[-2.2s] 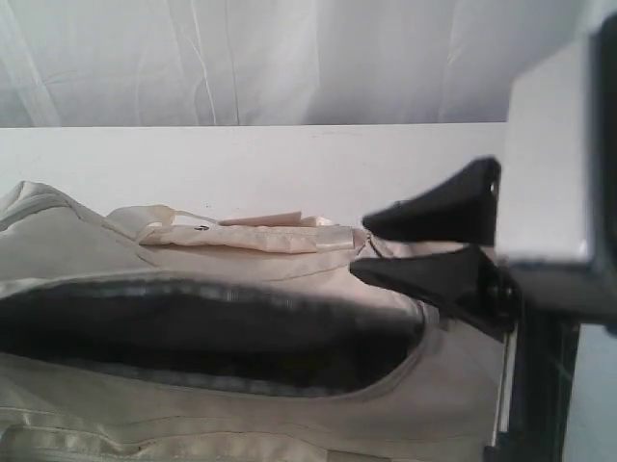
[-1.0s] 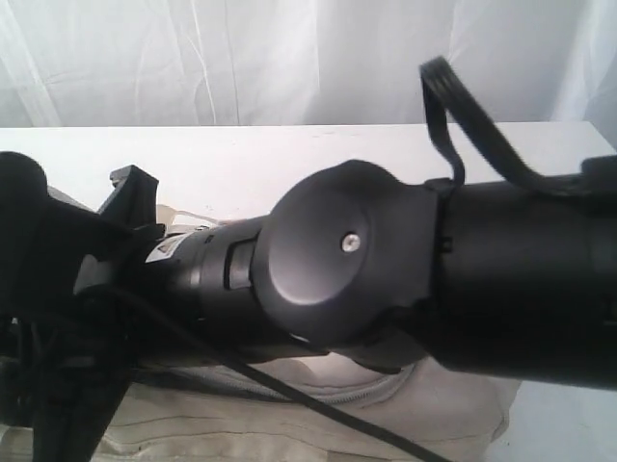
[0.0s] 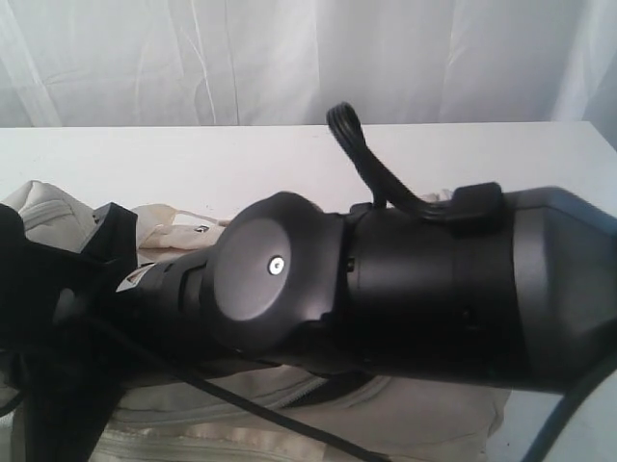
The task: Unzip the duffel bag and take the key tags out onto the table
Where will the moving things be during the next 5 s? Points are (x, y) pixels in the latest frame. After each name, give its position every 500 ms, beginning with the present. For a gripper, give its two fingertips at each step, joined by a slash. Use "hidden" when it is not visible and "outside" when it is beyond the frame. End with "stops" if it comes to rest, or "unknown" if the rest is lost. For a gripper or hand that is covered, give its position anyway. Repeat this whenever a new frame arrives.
robot's right gripper: (1, 361)/(3, 354) outside/(1, 353) outside outside outside outside outside outside outside outside outside

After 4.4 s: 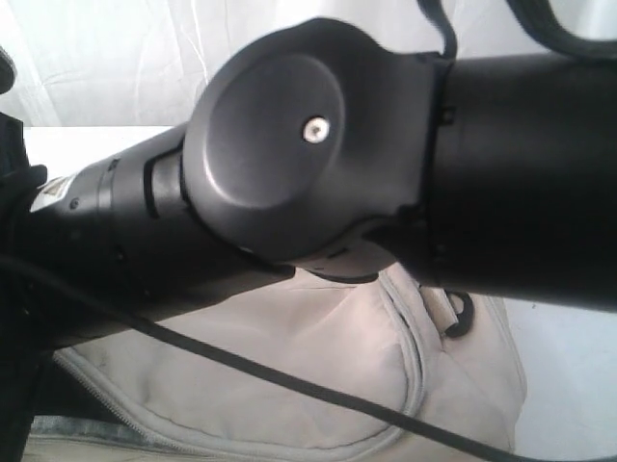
beige duffel bag: (255, 329) (254, 327) (253, 325) (249, 315) (245, 304) (243, 300) (243, 300) (244, 310) (248, 328) stops
robot's right gripper: outside outside outside outside outside/(1, 23) (208, 11)/(228, 14) (260, 50)/(296, 65) (184, 144)/(215, 118) (224, 296)/(232, 234) (161, 379)/(169, 296) (75, 383)/(100, 300)

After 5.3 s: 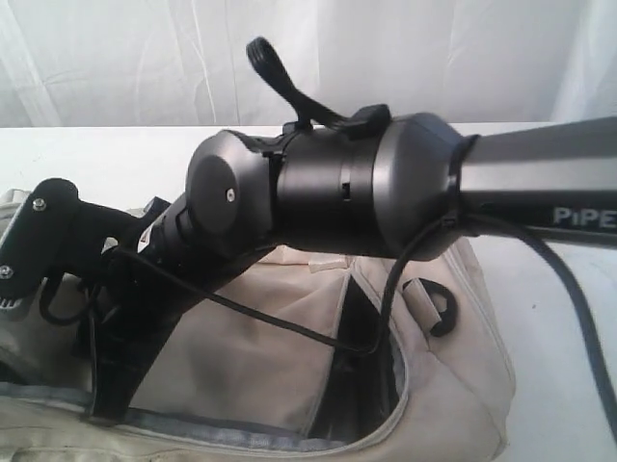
beige duffel bag: (249, 333) (247, 328) (244, 319) (243, 316) (243, 316) (243, 316) (243, 316) (243, 310) (243, 304) (246, 309) (245, 310)
robot's right gripper: (78, 355)/(92, 315) (95, 244)/(95, 243) (237, 121)/(237, 121) (282, 134)/(282, 134) (110, 267)/(157, 213) (13, 313)/(89, 259) (72, 283)/(82, 277) (121, 187)/(124, 183) (283, 82)/(287, 80) (289, 125)/(306, 122) (271, 103)/(322, 89)

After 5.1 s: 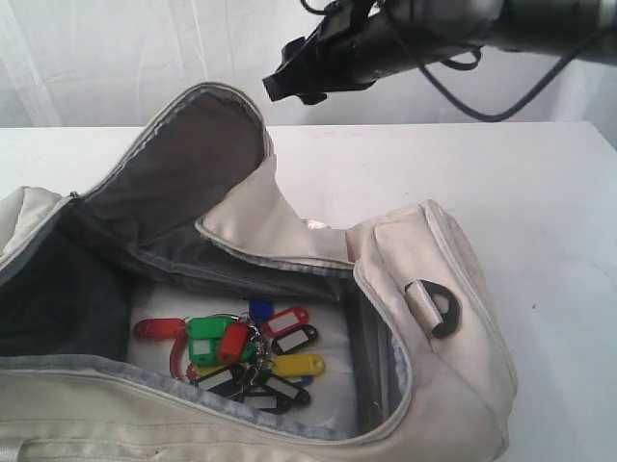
ring of colourful key tags: (234, 358) (234, 358) (239, 352) (239, 352) (239, 352) (235, 353) (229, 342) (220, 305) (327, 222) (536, 159) (528, 240)
robot's right gripper: (279, 86)/(318, 66) (215, 319)/(215, 317) (291, 189)/(292, 187) (328, 172)/(329, 171) (236, 319)/(278, 299) (211, 355)/(265, 326) (244, 329)/(250, 325) (225, 234)/(231, 230) (343, 106)/(349, 99) (587, 80)/(594, 73) (591, 230)/(598, 224)

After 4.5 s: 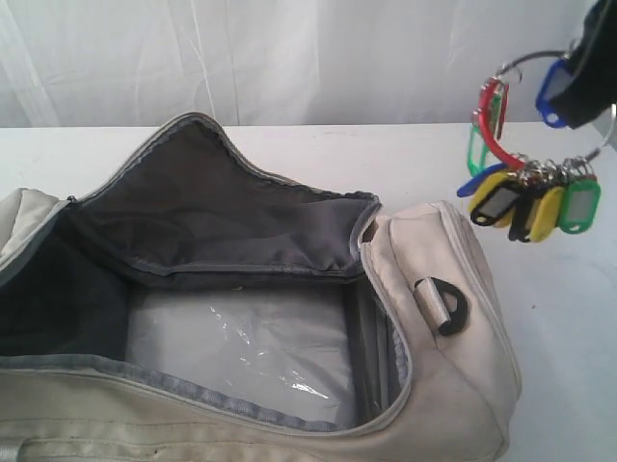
beige duffel bag: (246, 312) (245, 312) (244, 312) (237, 311) (219, 311) (203, 310) (197, 308) stops
ring of colourful key tags: (536, 159) (528, 240) (520, 322) (501, 369) (464, 364) (436, 361) (445, 364) (472, 367) (487, 373) stops
robot's right gripper: (587, 80)/(594, 73) (591, 230)/(598, 224) (531, 294)/(537, 289) (515, 309)/(521, 304) (435, 338)/(439, 335) (374, 325)/(378, 322) (448, 313)/(452, 310) (487, 317)/(491, 314) (470, 325)/(514, 295) (444, 167)/(490, 152) (543, 148)/(552, 145)

